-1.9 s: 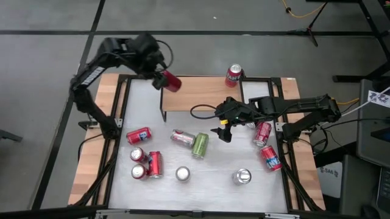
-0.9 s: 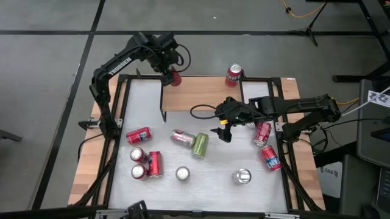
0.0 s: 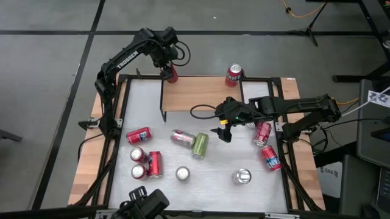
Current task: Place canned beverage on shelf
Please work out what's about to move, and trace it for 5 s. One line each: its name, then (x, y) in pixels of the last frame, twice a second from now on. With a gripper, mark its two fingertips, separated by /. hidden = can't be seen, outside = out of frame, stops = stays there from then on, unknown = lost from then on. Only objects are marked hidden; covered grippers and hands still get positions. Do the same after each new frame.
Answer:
robot's left gripper: (165, 68)/(169, 77) (167, 71)/(171, 80) (167, 71)/(171, 79) (167, 71)/(172, 81) (166, 70)/(172, 80) (167, 70)/(172, 80) (167, 70)/(172, 80) (166, 69)/(171, 79) (165, 68)/(171, 80) (162, 64)/(168, 77) (149, 67)/(156, 80)

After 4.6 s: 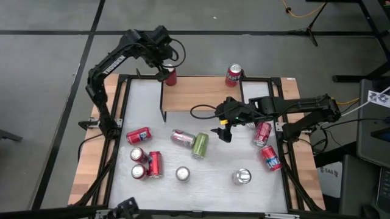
robot's left gripper: (160, 63)/(166, 76) (146, 72)/(153, 86) (142, 92)/(146, 105) (147, 101)/(150, 114) stops
robot's right gripper: (211, 130)/(215, 114) (211, 130)/(215, 114) (211, 130)/(216, 114) (217, 128)/(221, 111) (221, 130)/(225, 113) (238, 122)/(244, 107) (233, 128)/(239, 114) (230, 156)/(229, 139) (224, 173)/(221, 155) (206, 173)/(206, 154) (193, 173)/(195, 154)

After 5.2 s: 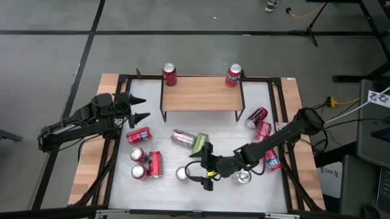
silver soda can: (183, 174) (183, 174) (183, 174) (183, 174) (183, 174) (183, 174) (183, 174) (183, 174) (182, 173) (181, 157) (186, 118)
robot's right gripper: (188, 177)/(190, 158) (185, 180)/(186, 161) (183, 180)/(185, 162) (182, 182)/(184, 164) (182, 182)/(184, 164) (180, 181)/(182, 163) (180, 181)/(182, 163) (179, 181)/(182, 163) (179, 179)/(181, 166) (177, 162)/(181, 150) (180, 117)/(189, 108)

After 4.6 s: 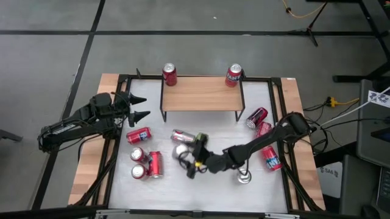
silver soda can: (181, 153) (187, 109) (198, 94) (209, 93) (211, 96) stops
robot's right gripper: (176, 155)/(182, 143) (182, 109)/(192, 102) (194, 88)/(205, 82) (204, 91)/(215, 86) (206, 94)/(217, 89) (206, 95)/(217, 89) (203, 96)/(218, 88) (208, 93)/(222, 82) (208, 106)/(214, 88) (208, 99)/(213, 82) (206, 102)/(210, 86)

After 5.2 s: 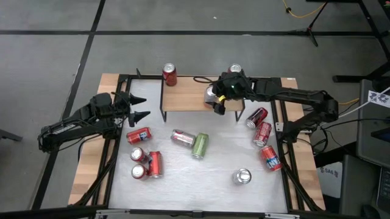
silver soda can: (211, 97) (211, 96) (211, 94) (217, 94) (224, 94) hidden hidden hidden hidden hidden hidden
robot's right gripper: (206, 103)/(209, 87) (206, 100)/(211, 87) (206, 95)/(212, 85) (207, 88)/(214, 79) (217, 92)/(226, 83) (225, 95)/(235, 88) (229, 94)/(240, 88) (229, 92)/(240, 86) (229, 89)/(240, 84) stops

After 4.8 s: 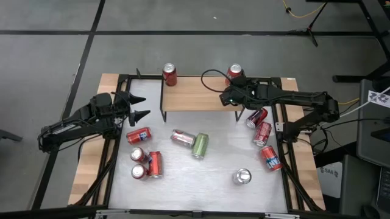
robot's left gripper: (147, 100)/(151, 111) (147, 100)/(151, 111) (147, 100)/(151, 111) (147, 100)/(151, 111) (147, 100)/(151, 111) (147, 100)/(151, 111) (147, 100)/(151, 111) (149, 103)/(151, 114) (155, 111)/(152, 121) (154, 128)/(156, 135) (133, 151)/(148, 156)
robot's right gripper: (227, 90)/(241, 83) (228, 86)/(243, 80) (227, 81)/(242, 75) (218, 101)/(232, 92) (226, 116)/(239, 107) (223, 109)/(236, 100) (225, 101)/(238, 93) (224, 105)/(236, 96) (219, 116)/(231, 106) (217, 120)/(228, 110) (216, 121)/(227, 110)

